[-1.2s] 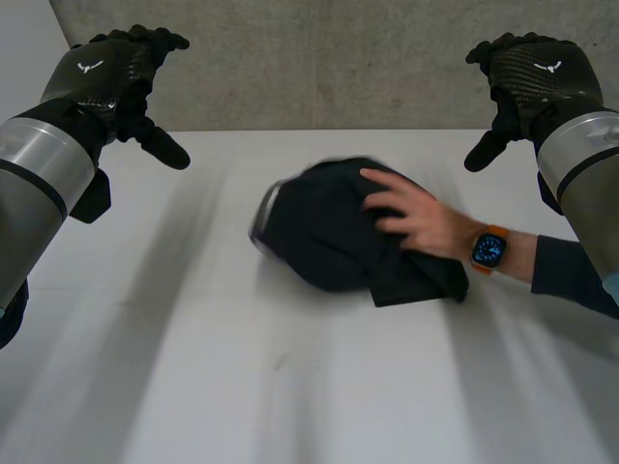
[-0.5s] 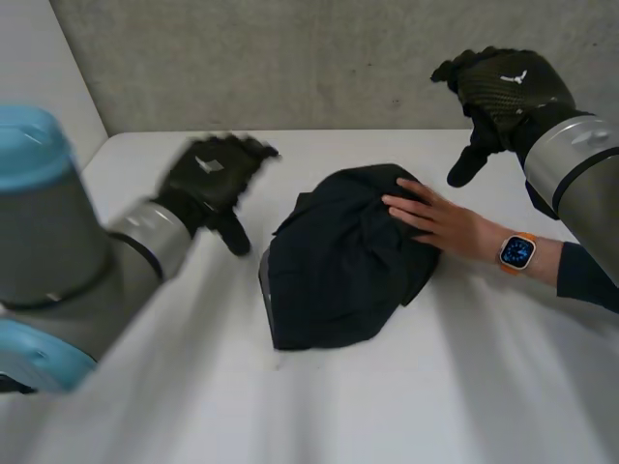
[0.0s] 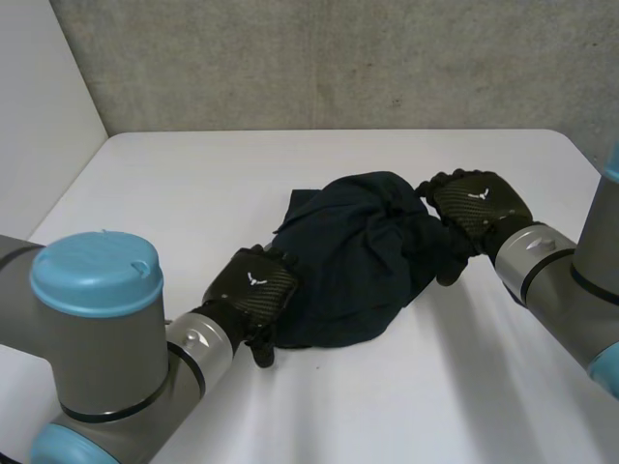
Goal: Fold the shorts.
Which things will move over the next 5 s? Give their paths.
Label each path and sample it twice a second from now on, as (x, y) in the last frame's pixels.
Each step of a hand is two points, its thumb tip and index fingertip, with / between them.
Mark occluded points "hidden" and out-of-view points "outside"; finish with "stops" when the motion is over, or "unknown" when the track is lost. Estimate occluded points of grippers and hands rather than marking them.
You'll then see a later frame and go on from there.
dark shorts: (348, 259) (348, 259) (306, 244) (261, 236) (291, 252) (295, 253) (298, 254) (271, 130) (295, 261) (285, 257) (275, 253)
left robot hand: (265, 363)/(295, 260) (289, 349)/(313, 276) (235, 250)/(244, 213) (232, 172)/(249, 131) (343, 254)/(374, 197) (287, 301)/(309, 251) (230, 348)/(244, 305) (29, 24)/(34, 8) (196, 118)/(203, 97) (195, 269)/(211, 217) (193, 420)/(219, 336)
right robot hand: (444, 281)/(417, 193) (436, 307)/(408, 221) (436, 310)/(407, 226) (441, 302)/(415, 219) (441, 288)/(419, 213) (421, 277)/(397, 224) (401, 265)/(374, 235) (490, 56)/(471, 29) (414, 129)/(399, 104) (410, 232)/(389, 187) (405, 336)/(378, 269)

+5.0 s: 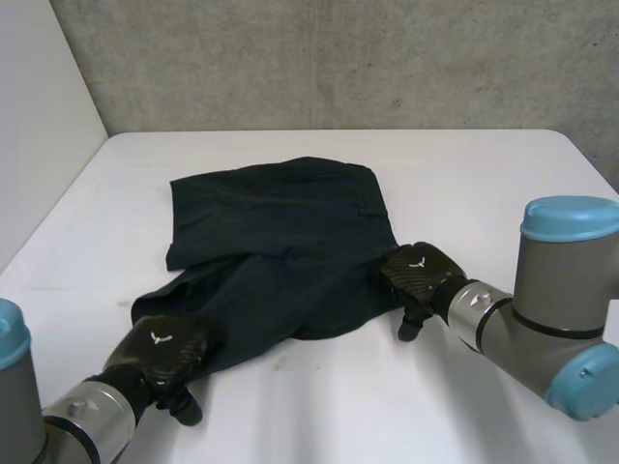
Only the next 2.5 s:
dark shorts: (275, 253) (275, 251) (287, 254) (305, 258) (320, 259) (331, 254)
left robot hand: (193, 420)/(219, 336) (189, 379)/(204, 318) (178, 330)/(188, 294) (187, 269)/(195, 245) (212, 208)/(218, 183) (234, 208)/(244, 151)
right robot hand: (405, 336)/(378, 269) (396, 301)/(371, 257) (409, 293)/(389, 262) (427, 263)/(410, 238) (435, 210)/(420, 181) (432, 188)/(408, 114)

